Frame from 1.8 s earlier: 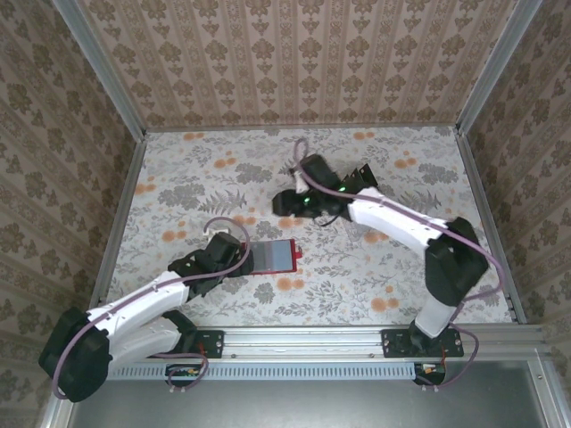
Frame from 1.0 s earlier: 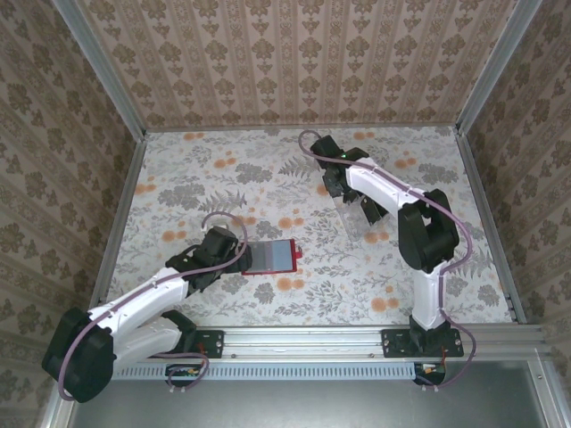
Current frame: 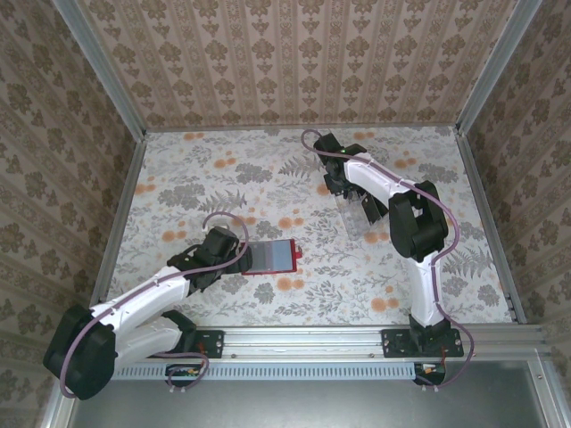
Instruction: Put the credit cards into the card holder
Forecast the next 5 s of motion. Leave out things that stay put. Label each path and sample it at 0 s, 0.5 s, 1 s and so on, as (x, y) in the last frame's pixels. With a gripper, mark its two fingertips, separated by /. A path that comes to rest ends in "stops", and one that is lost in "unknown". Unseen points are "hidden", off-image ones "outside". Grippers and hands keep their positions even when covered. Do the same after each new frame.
black credit card: (334, 184) (335, 180) (335, 179) (333, 166) (289, 224) (269, 255) (274, 255) (285, 253) (285, 252) (272, 254) (274, 254)
robot's right gripper: (343, 188)/(352, 185) (346, 184)/(350, 183) (347, 183)/(347, 182) (337, 169)/(338, 169) (289, 226)/(290, 226) (270, 247)/(271, 247) (279, 248)/(279, 248) (295, 244)/(296, 244) (293, 245)/(294, 245) (274, 247)/(275, 247) (275, 248)/(276, 248)

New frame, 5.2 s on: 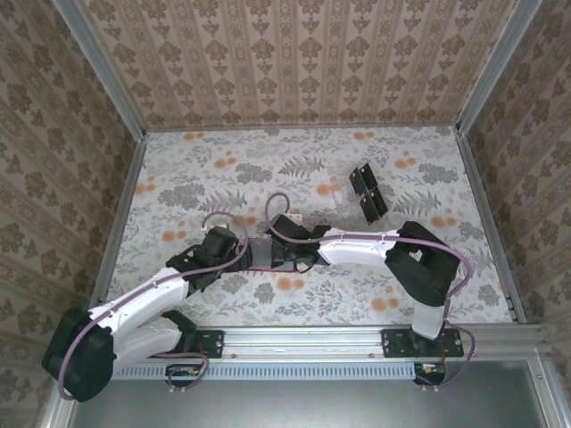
red card holder: (271, 255) (292, 248) (292, 248) (292, 248) (288, 248) stops
black credit card: (277, 254) (299, 246) (298, 246) (298, 246) (295, 247) (295, 246) (296, 246) (297, 247) (301, 247) (295, 243) (292, 242)
robot's left gripper: (213, 255)/(244, 252) (222, 255)/(252, 254) (249, 241)/(278, 245) (250, 247)/(279, 253) (244, 246)/(274, 252) (243, 247)/(273, 251) (244, 242)/(274, 247) (241, 246)/(271, 249) stops
robot's right gripper: (282, 247)/(283, 247) (302, 240)/(303, 240) (302, 241)/(303, 241) (301, 241)/(302, 241) (301, 241)/(302, 241) (300, 241)/(301, 241) (300, 241)/(301, 241) (300, 241)/(301, 241) (304, 240)/(305, 241) (300, 238)/(300, 238) (296, 237)/(297, 238)

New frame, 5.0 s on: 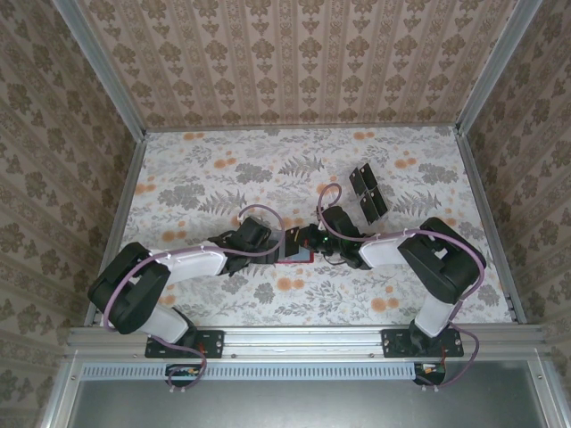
black credit card: (292, 242) (292, 242) (291, 242) (290, 243) (288, 243) (287, 244) (285, 245) (284, 246) (283, 247) (283, 247) (279, 248)
robot's left gripper: (241, 246)/(271, 248) (241, 246)/(271, 248) (240, 247)/(270, 249) (240, 247)/(270, 249) (240, 247)/(270, 249) (240, 247)/(270, 249) (240, 247)/(270, 249) (235, 248)/(266, 250) (221, 245)/(252, 244) (223, 250)/(254, 249) (223, 250)/(253, 250)
robot's right gripper: (296, 237)/(296, 238) (296, 238)/(297, 238) (296, 237)/(297, 237) (294, 239)/(294, 239) (293, 239)/(294, 239) (294, 242)/(294, 242) (289, 242)/(290, 242) (281, 241)/(287, 244) (286, 241)/(298, 243) (296, 243)/(297, 244) (291, 246)/(291, 246)

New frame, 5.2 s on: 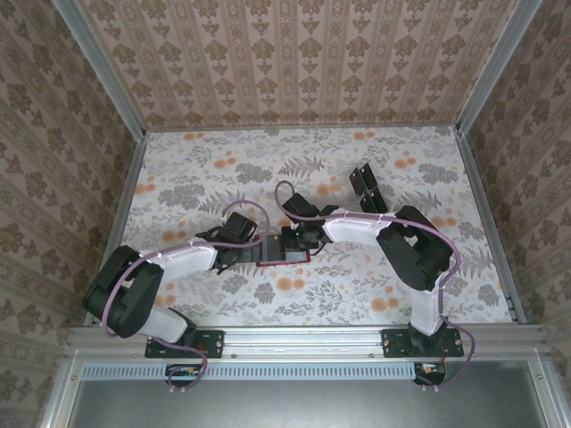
robot's left gripper: (223, 250)/(254, 250) (223, 250)/(254, 249) (218, 247)/(248, 245) (213, 250)/(244, 247) (221, 249)/(251, 246) (239, 244)/(266, 242) (249, 241)/(275, 239) (254, 241)/(280, 240) (257, 234)/(282, 232) (260, 233)/(285, 231) (244, 246)/(270, 243)
robot's right gripper: (287, 247)/(287, 247) (280, 248)/(280, 248) (283, 247)/(285, 247) (281, 248)/(282, 248) (280, 247)/(285, 246) (301, 243)/(317, 242) (310, 250)/(319, 249) (312, 250)/(317, 250) stops

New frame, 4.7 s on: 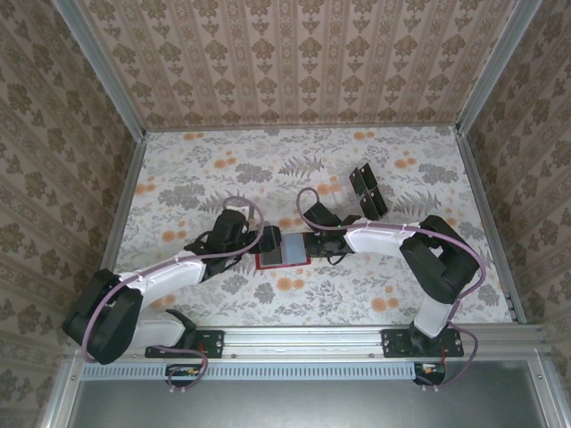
robot's left gripper: (250, 236)/(277, 233) (245, 247)/(270, 244) (246, 245)/(272, 242) (255, 238)/(278, 234) (273, 234)/(295, 231) (279, 239)/(302, 235) (278, 239)/(301, 234) (253, 223)/(276, 214) (234, 245)/(261, 241) (239, 257)/(268, 259) (246, 255)/(274, 259)
robot's right gripper: (311, 249)/(315, 249) (308, 249)/(311, 249) (302, 250)/(304, 250) (299, 250)/(301, 250) (295, 249)/(307, 250) (315, 241)/(328, 243) (314, 253)/(318, 254) (289, 243)/(291, 243) (284, 246)/(285, 246) stops

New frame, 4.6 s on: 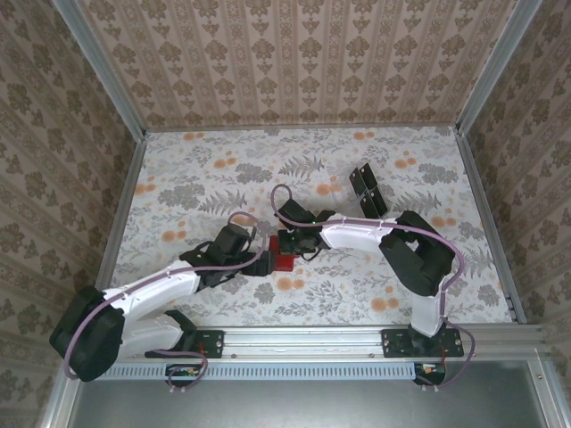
robot's right gripper: (285, 248)/(285, 248) (285, 248)/(285, 248) (282, 245)/(283, 245) (281, 239)/(286, 239) (291, 233)/(301, 232) (297, 243)/(303, 242) (298, 243)/(302, 243) (298, 242)/(302, 242) (297, 243)/(303, 242) (298, 244)/(303, 244) (296, 244)/(297, 244)

